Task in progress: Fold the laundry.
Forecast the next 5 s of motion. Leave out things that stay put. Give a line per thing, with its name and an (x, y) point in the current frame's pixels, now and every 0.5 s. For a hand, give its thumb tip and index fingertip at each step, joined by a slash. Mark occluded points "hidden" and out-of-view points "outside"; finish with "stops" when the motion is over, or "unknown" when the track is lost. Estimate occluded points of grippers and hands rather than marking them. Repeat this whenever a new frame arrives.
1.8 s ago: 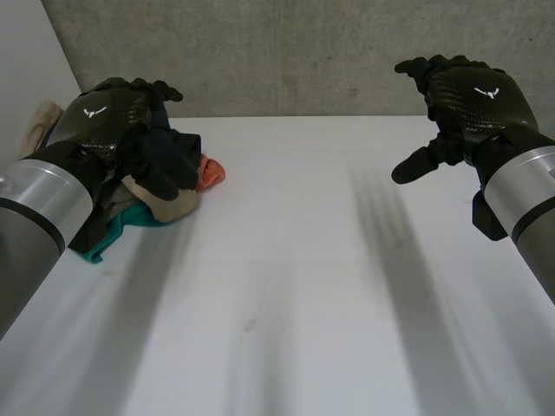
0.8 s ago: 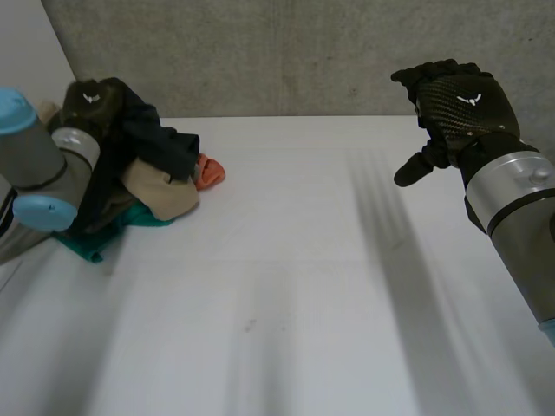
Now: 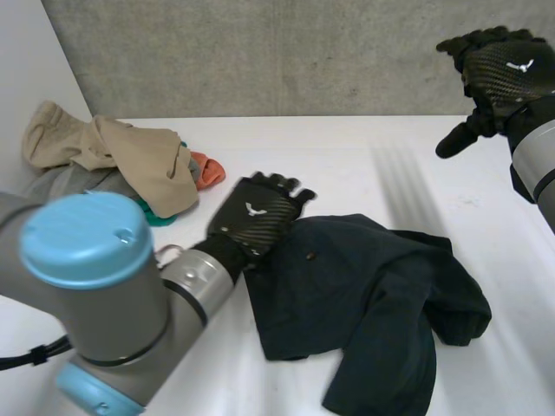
dark navy shorts: (366, 299) (353, 285) (339, 270) (318, 266) (316, 286) (306, 294) (309, 287) (315, 276) (348, 188) (336, 206) (326, 235)
left robot hand: (276, 251)/(312, 194) (251, 221)/(277, 167) (227, 190)/(242, 141) (353, 270)/(391, 178) (220, 239)/(237, 133) (165, 299)/(176, 209) (189, 309)/(199, 240) (223, 299)/(232, 250) (176, 135)/(188, 111) (212, 229)/(220, 178) (283, 305)/(281, 242)
right robot hand: (438, 153)/(437, 48) (429, 186)/(419, 87) (419, 218)/(401, 126) (452, 208)/(444, 119) (378, 220)/(343, 129) (322, 257)/(305, 186) (325, 238)/(314, 186) (340, 206)/(328, 170) (382, 62)/(369, 53) (352, 114)/(337, 87) (322, 153)/(304, 117)

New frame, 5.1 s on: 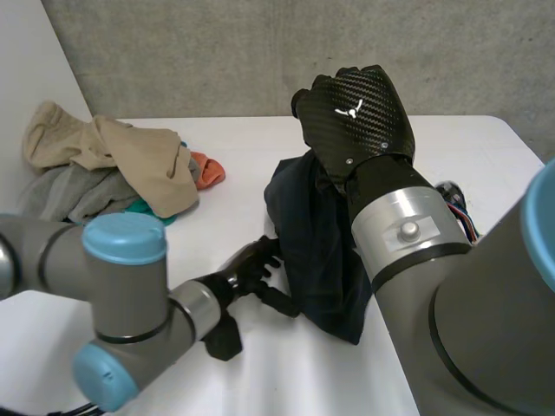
dark navy shorts: (325, 238) (313, 207) (310, 159) (292, 133) (292, 237) (300, 240) (292, 120) (296, 121) (311, 207) (310, 195) (293, 80)
left robot hand: (297, 313)/(292, 250) (212, 198)/(223, 166) (178, 94)/(193, 74) (179, 86)/(192, 65) (193, 283)/(205, 262) (203, 236)/(216, 212) (196, 81)/(211, 58) (200, 92)/(216, 70) (215, 158)/(231, 136) (204, 144)/(221, 122) (170, 46)/(189, 19)
right robot hand: (317, 156)/(298, 120) (387, 139)/(370, 105) (410, 85)/(398, 55) (381, 78)/(370, 52) (388, 250)/(379, 228) (408, 220)/(398, 197) (409, 90)/(399, 60) (412, 104)/(402, 75) (418, 175)/(406, 148) (419, 160)/(408, 134) (417, 58)/(406, 24)

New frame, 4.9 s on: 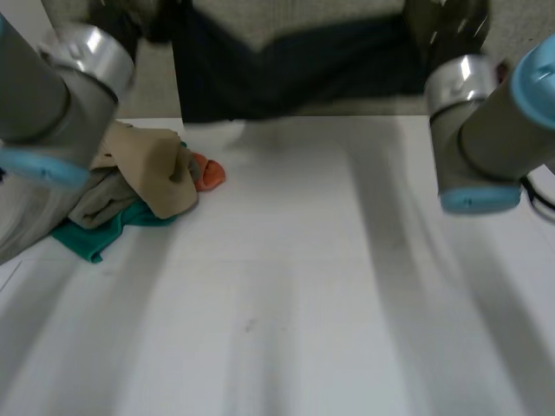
dark navy shorts: (290, 68) (304, 130) (317, 191) (328, 241) (338, 243) (321, 234) (317, 247) (314, 257) (336, 232) (381, 202) (490, 160)
left robot hand: (165, 36)/(182, 13) (193, 83)/(217, 41) (222, 131)/(253, 69) (242, 177)/(278, 93) (234, 219)/(267, 133) (214, 218)/(243, 129) (241, 234)/(266, 174) (253, 239)/(286, 171) (269, 253)/(321, 158) (283, 260)/(350, 142) (269, 236)/(329, 118)
right robot hand: (416, 48)/(406, 17) (418, 97)/(407, 52) (420, 147)/(409, 87) (436, 204)/(411, 150) (454, 264)/(445, 234) (265, 247)/(260, 217) (329, 255)/(317, 201) (392, 237)/(373, 160) (397, 216)/(383, 168) (428, 191)/(419, 165) (521, 166)/(512, 134)

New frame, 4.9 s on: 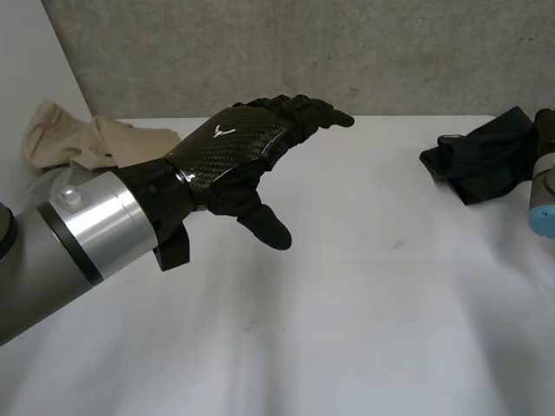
dark navy shorts: (490, 159) (490, 165) (490, 171) stops
tan shorts: (118, 156) (118, 156) (118, 155) (119, 150) (116, 154) (204, 98) (299, 210) (331, 306) (324, 285) (309, 234) (271, 169)
left robot hand: (287, 245)/(353, 121) (196, 198)/(235, 104) (125, 134)/(143, 75) (139, 0)/(152, 0) (171, 159)/(188, 79) (166, 57)/(183, 36) (217, 156)/(243, 107) (235, 282)/(260, 201) (225, 258)/(239, 199) (206, 163)/(212, 140) (130, 47)/(147, 40)
right robot hand: (539, 158)/(532, 132) (449, 198)/(429, 141) (381, 228)/(352, 146) (402, 218)/(383, 134) (402, 235)/(384, 157) (411, 234)/(394, 157) (435, 220)/(423, 144) (418, 258)/(387, 185) (385, 249)/(349, 193) (383, 148)/(368, 121) (435, 42)/(421, 35)

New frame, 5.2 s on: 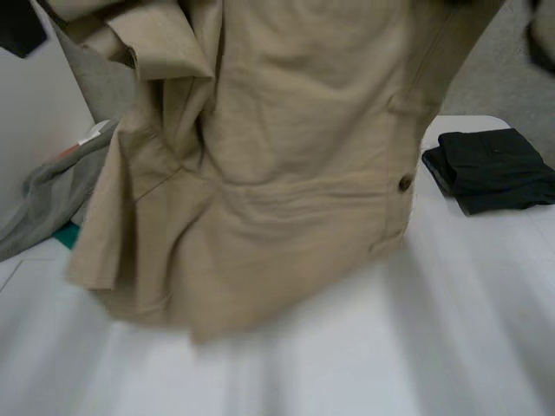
tan shorts: (256, 143) (259, 196) (262, 238) (262, 237) (265, 237) (286, 249) (299, 43) (314, 182) (308, 316) (308, 272) (304, 262)
left robot hand: (100, 0)/(121, 0) (136, 111)/(160, 62) (165, 215)/(189, 134) (161, 292)/(177, 252) (166, 329)/(180, 309) (181, 241)/(194, 219) (143, 0)/(160, 0) (212, 230)/(225, 208) (195, 406)/(211, 384) (210, 243)/(225, 221) (207, 206)/(223, 180)
right robot hand: (455, 0)/(442, 0) (408, 113)/(383, 68) (369, 213)/(337, 140) (361, 267)/(338, 226) (390, 276)/(368, 250) (400, 222)/(383, 196) (438, 0)/(425, 0) (388, 204)/(371, 173) (412, 368)/(397, 355) (423, 232)/(407, 161) (403, 247)/(389, 192)

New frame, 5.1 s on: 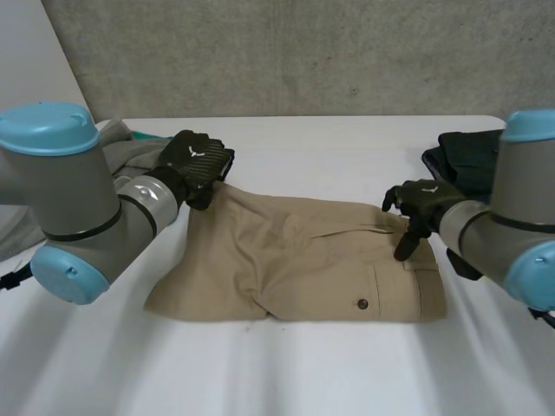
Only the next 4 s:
tan shorts: (304, 262) (303, 247) (308, 245) (316, 248) (340, 261) (308, 270) stops
left robot hand: (206, 205)/(222, 179) (221, 189)/(240, 146) (231, 206)/(257, 131) (220, 235)/(250, 151) (211, 221)/(238, 131) (234, 223)/(258, 133) (255, 275)/(274, 199) (261, 238)/(317, 133) (290, 292)/(381, 174)
right robot hand: (398, 257)/(384, 209) (394, 207)/(388, 168) (401, 225)/(394, 162) (417, 274)/(406, 240) (426, 223)/(406, 187) (319, 252)/(273, 176) (353, 278)/(325, 210) (348, 280)/(307, 200) (330, 317)/(297, 239)

